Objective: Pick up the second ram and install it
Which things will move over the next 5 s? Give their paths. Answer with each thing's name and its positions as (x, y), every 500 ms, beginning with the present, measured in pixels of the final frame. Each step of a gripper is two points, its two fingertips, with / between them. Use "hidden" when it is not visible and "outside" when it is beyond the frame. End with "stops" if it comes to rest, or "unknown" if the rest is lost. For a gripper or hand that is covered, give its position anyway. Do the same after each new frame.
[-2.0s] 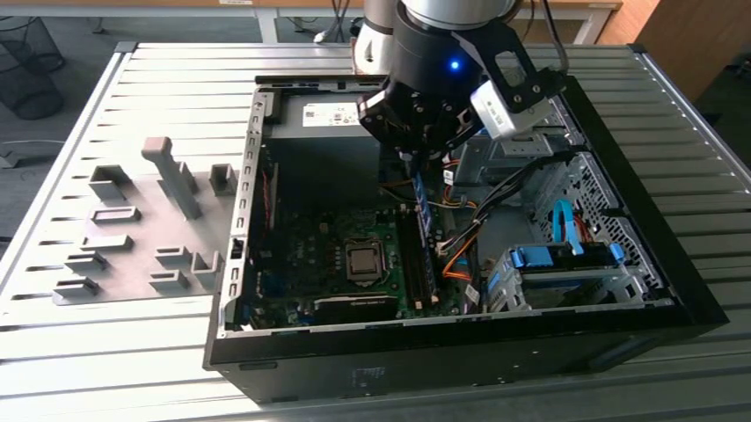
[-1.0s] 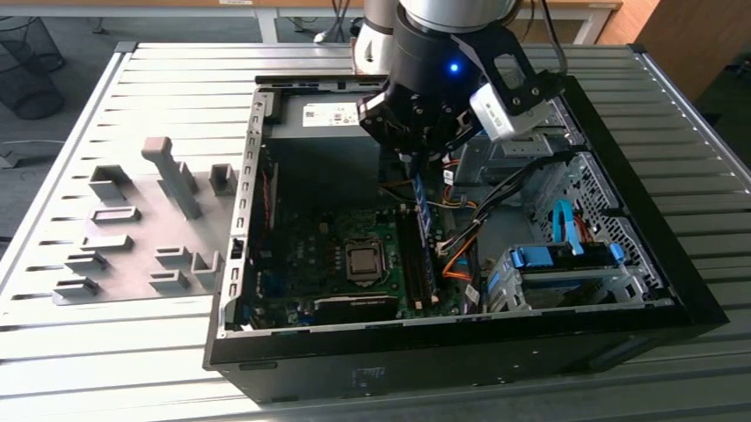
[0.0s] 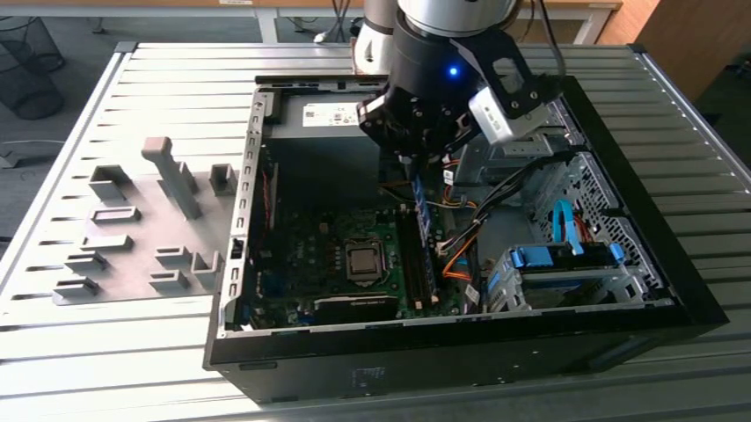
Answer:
blue RAM stick: (418, 189) (417, 192) (416, 196) (415, 200) (415, 203) (415, 203) (415, 204) (415, 206) (415, 211) (415, 216) (415, 221)
gripper: (415, 180)/(412, 180) (415, 183)/(411, 183) (414, 187)/(411, 188) (414, 192)/(410, 192) (414, 194)/(410, 194) (414, 194)/(410, 194) (414, 194)/(410, 194) (413, 196)/(410, 196) (413, 201)/(410, 201) (413, 207)/(409, 207) (412, 212)/(409, 212)

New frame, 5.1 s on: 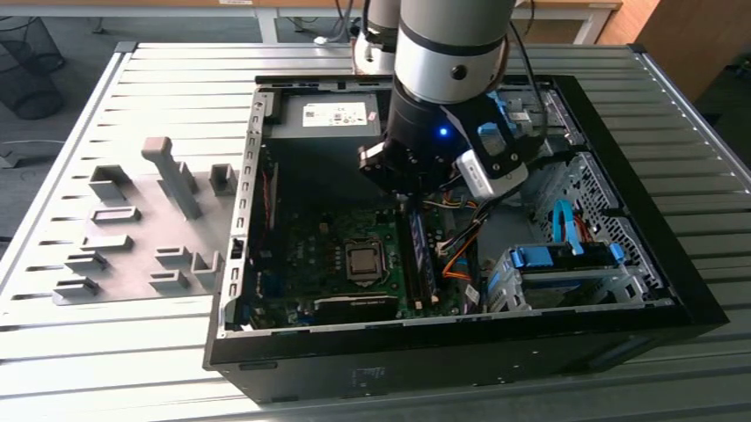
blue RAM stick: (415, 222) (414, 226) (414, 231) (414, 232) (413, 233) (414, 234) (414, 237) (413, 241) stops
gripper: (412, 213)/(409, 213) (412, 217)/(409, 217) (412, 221)/(409, 221) (412, 223)/(408, 223) (411, 223)/(408, 223) (412, 224)/(408, 224) (412, 230)/(408, 230) (411, 234)/(408, 234) stops

